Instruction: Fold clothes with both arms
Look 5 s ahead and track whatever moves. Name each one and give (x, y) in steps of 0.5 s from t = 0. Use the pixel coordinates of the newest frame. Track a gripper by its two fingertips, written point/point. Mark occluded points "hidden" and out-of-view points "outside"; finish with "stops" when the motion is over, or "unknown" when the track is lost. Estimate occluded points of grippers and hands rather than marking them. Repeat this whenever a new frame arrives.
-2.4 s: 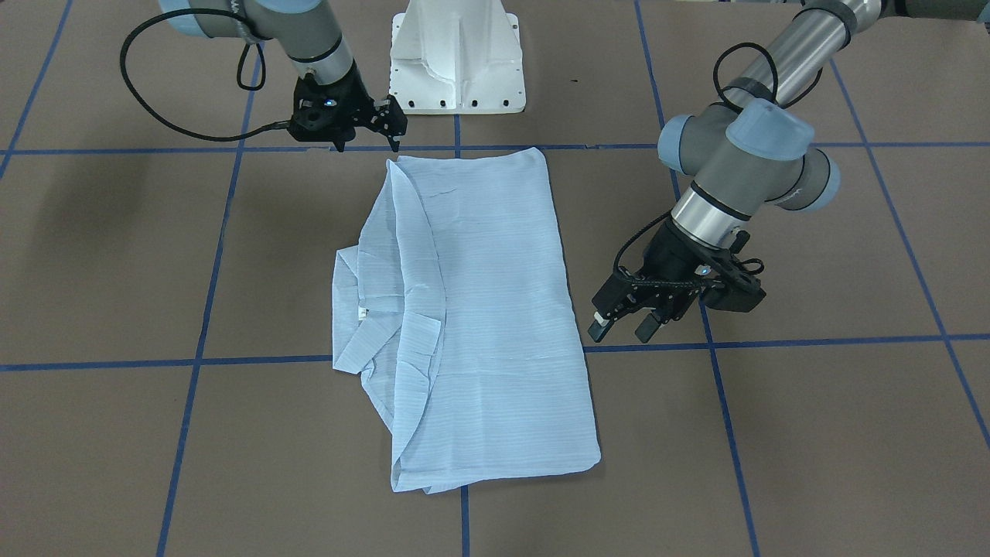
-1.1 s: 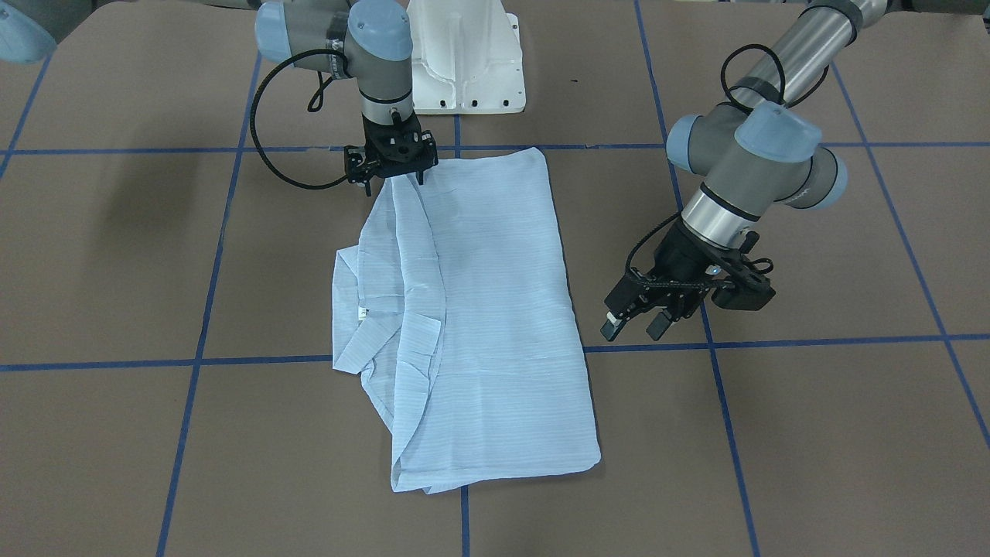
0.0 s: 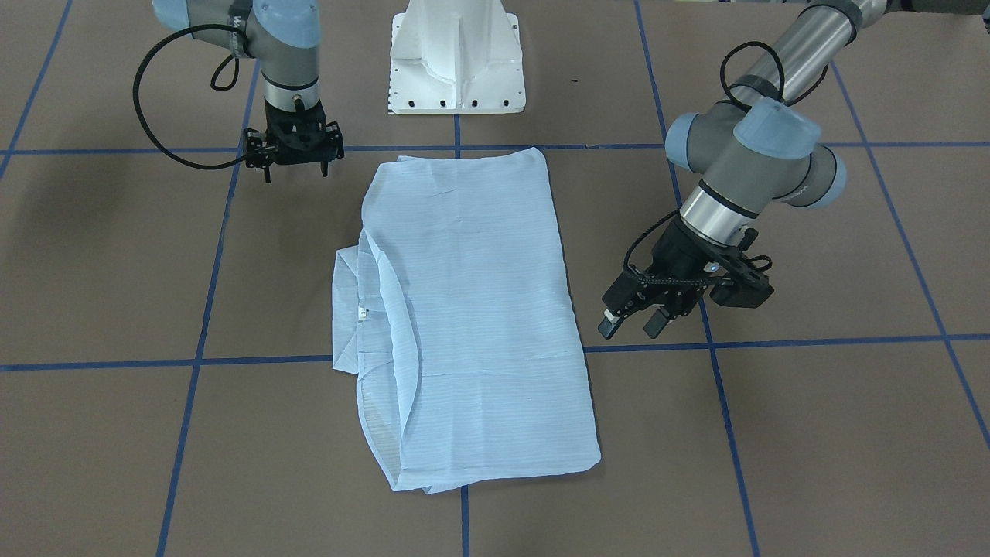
robot's left gripper: (646, 337)/(604, 336) (644, 334)/(601, 332) (648, 331)/(606, 328) (652, 325)/(610, 323) (648, 321)/(606, 317) (648, 321)/(606, 317) (651, 321)/(609, 318) (653, 322)/(611, 318) (649, 318)/(607, 315) (627, 252)/(590, 247) (588, 185)/(558, 187)
robot's right gripper: (322, 173)/(270, 179) (354, 167)/(302, 169) (412, 161)/(369, 143) (412, 179)/(392, 151) (409, 187)/(394, 159) (409, 185)/(394, 157) (411, 180)/(397, 155) (407, 175)/(401, 165) (405, 169)/(405, 169) (400, 166)/(400, 166) (400, 162)/(400, 162)

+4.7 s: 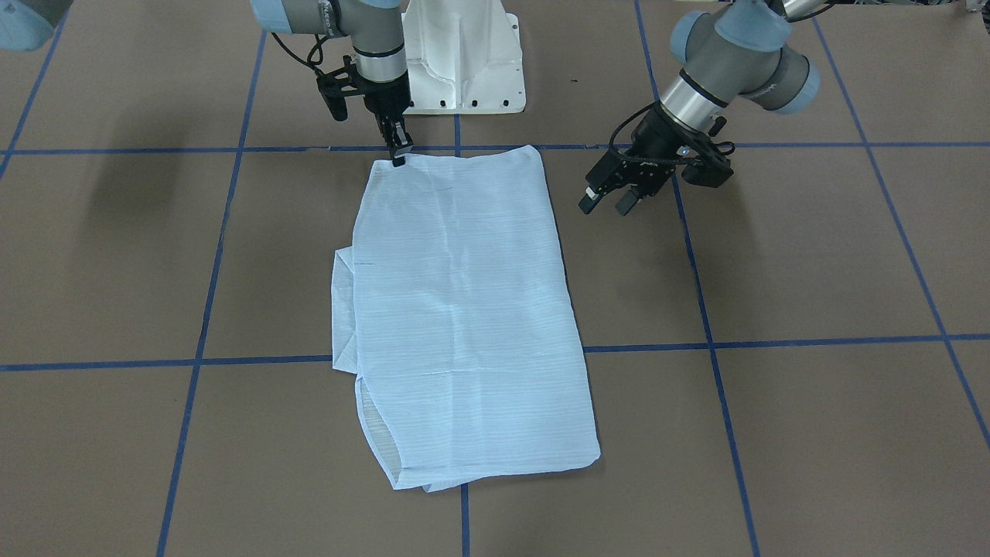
light blue shirt: (466, 322) (466, 321) (466, 320) (466, 320) (466, 320) (461, 303) (455, 278) (450, 259) (453, 280) (455, 302) (458, 321)
robot's left gripper: (616, 215)/(582, 212) (569, 166)/(540, 172) (549, 149)/(523, 157) (545, 153)/(526, 160) (540, 157)/(530, 160) (532, 155)/(532, 155) (524, 126)/(524, 126) (522, 82)/(522, 82) (516, 116)/(516, 116) (537, 214)/(537, 214) (548, 311)/(547, 311)
robot's right gripper: (399, 165)/(399, 165) (401, 160)/(401, 160) (401, 160)/(401, 160) (401, 160)/(401, 160) (401, 159)/(401, 159) (401, 158)/(401, 158) (409, 124)/(409, 123) (391, 100)/(391, 100) (378, 143)/(378, 143) (384, 234)/(384, 234) (400, 331)/(400, 331)

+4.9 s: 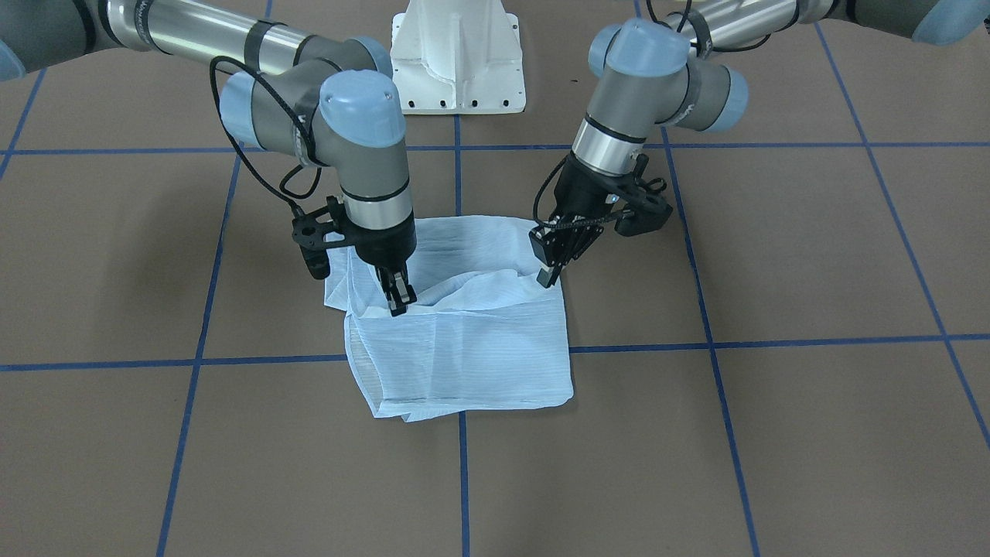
light blue shirt: (456, 317) (462, 331) (465, 341) stops
robot's left gripper: (545, 286)/(544, 286) (561, 359)/(561, 359) (566, 383)/(566, 383) (586, 406)/(578, 409) (636, 413)/(605, 422) (773, 381)/(735, 375) (968, 341)/(904, 319) outside outside outside outside
robot's right gripper: (398, 313)/(398, 312) (409, 364)/(408, 364) (404, 386)/(404, 386) (408, 409)/(395, 388) (344, 428)/(314, 387) (174, 408)/(131, 381) outside outside outside outside outside

